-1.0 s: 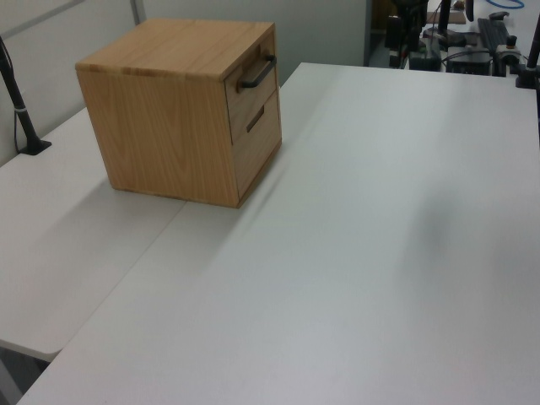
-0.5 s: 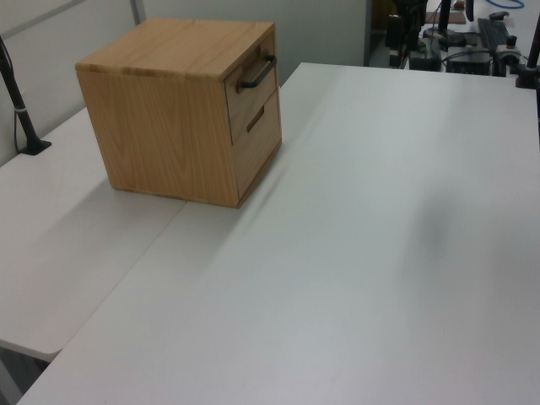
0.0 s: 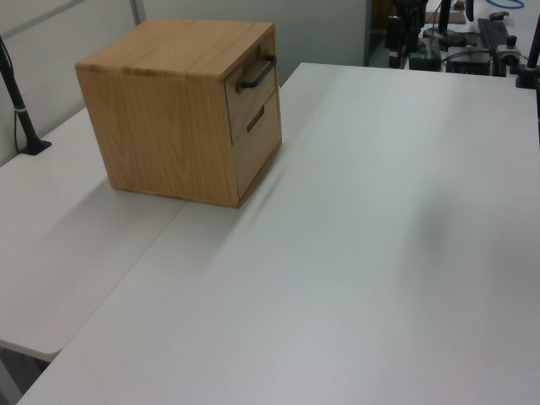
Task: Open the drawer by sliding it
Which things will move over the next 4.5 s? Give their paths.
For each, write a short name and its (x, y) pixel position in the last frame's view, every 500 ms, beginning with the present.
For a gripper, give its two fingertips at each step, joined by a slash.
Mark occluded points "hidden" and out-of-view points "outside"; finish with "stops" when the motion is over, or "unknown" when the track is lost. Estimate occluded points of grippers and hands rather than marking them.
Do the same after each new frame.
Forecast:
wooden drawer with black handle: (229, 91) (229, 91) (229, 91) (229, 91) (229, 91) (229, 91) (240, 92) (260, 93) (287, 95) (300, 96)
gripper: (410, 53)/(394, 67) (388, 69)/(359, 74) (330, 91)/(299, 79) (299, 81)/(273, 60) (274, 83)/(254, 65) (265, 82)/(257, 74) (264, 80)/(259, 75) (300, 83)/(294, 79) (352, 86)/(345, 83) (371, 92)/(359, 88)

